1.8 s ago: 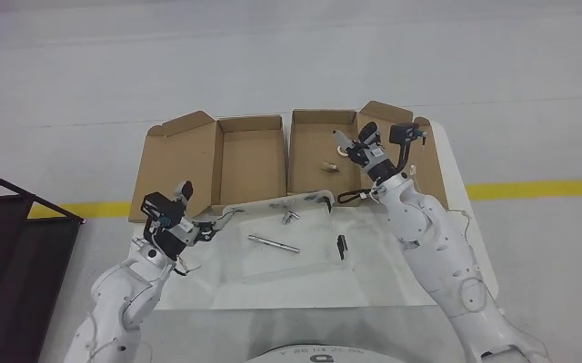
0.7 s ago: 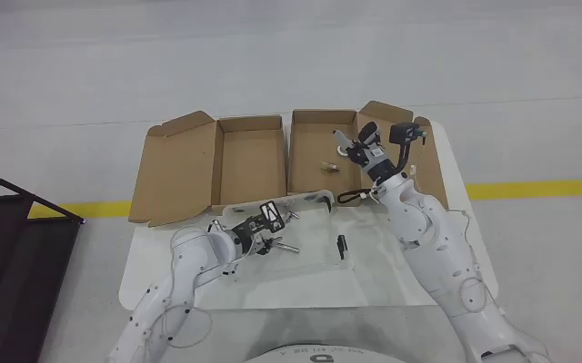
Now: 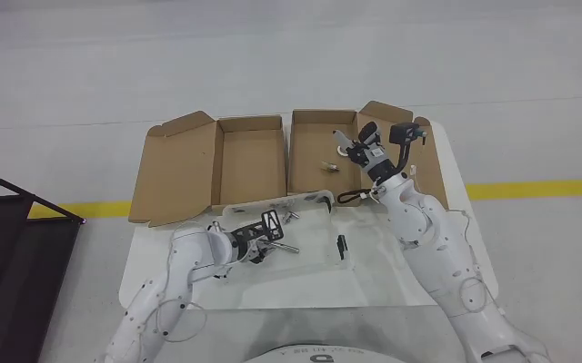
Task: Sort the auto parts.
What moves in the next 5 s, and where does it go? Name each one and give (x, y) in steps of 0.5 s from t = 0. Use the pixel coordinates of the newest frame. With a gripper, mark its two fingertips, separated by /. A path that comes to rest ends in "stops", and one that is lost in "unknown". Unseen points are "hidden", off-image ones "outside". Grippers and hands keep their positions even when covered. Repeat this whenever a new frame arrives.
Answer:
long silver metal rod: (274, 244) (275, 246) (275, 241) (274, 232) (270, 220) (264, 211) (258, 202) (246, 191) (211, 171) (193, 165) (218, 158)
robot's left gripper: (268, 228)/(275, 250) (271, 232)/(277, 255) (275, 240)/(276, 241) (279, 234)/(279, 235) (268, 214)/(269, 215) (262, 207)/(262, 207) (255, 197)/(255, 197) (246, 188)/(246, 188) (206, 171)/(205, 170) (189, 164)/(188, 163) (216, 154)/(216, 154)

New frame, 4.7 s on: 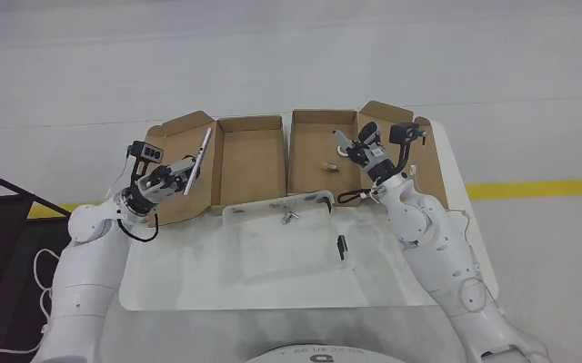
long silver metal rod: (198, 162) (232, 156) (247, 165) (266, 172) (283, 173) stops
robot's left gripper: (197, 160)/(196, 160) (230, 155)/(231, 155) (247, 159)/(248, 159) (249, 163)/(250, 163) (228, 149)/(260, 153) (219, 163)/(247, 178) (248, 183)/(280, 215) (267, 196)/(298, 225) (278, 203)/(304, 233) (283, 201)/(300, 221) (283, 213)/(287, 217)

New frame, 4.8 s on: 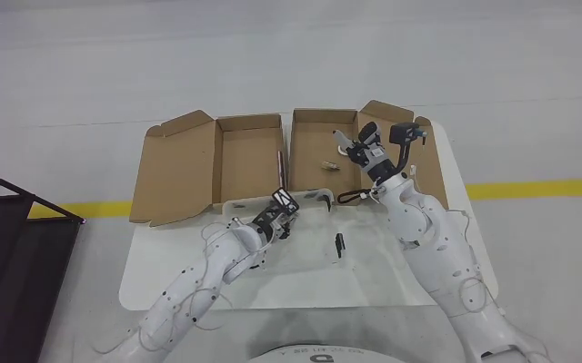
silver elbow fitting: (290, 217) (290, 223) (277, 215) (260, 203) (242, 190) (222, 174) (195, 157) (180, 143) (231, 155) (243, 160) (244, 168)
robot's left gripper: (284, 206)/(296, 220) (286, 216)/(289, 220) (277, 212)/(280, 215) (271, 209)/(272, 211) (244, 196)/(240, 194) (239, 183)/(234, 181) (226, 161)/(222, 159) (168, 138)/(166, 137) (234, 158)/(234, 157) (238, 153)/(241, 153) (241, 160)/(247, 160)

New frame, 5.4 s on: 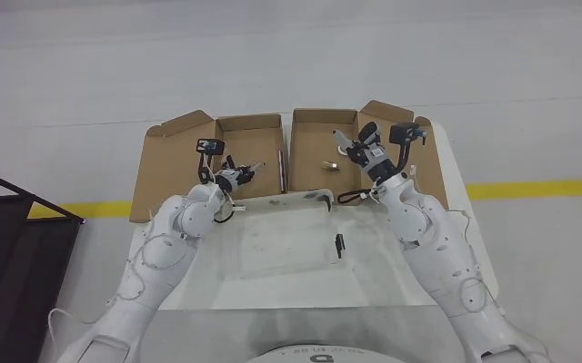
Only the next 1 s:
robot's left gripper: (230, 161)/(265, 164) (216, 157)/(239, 163) (216, 158)/(240, 163)

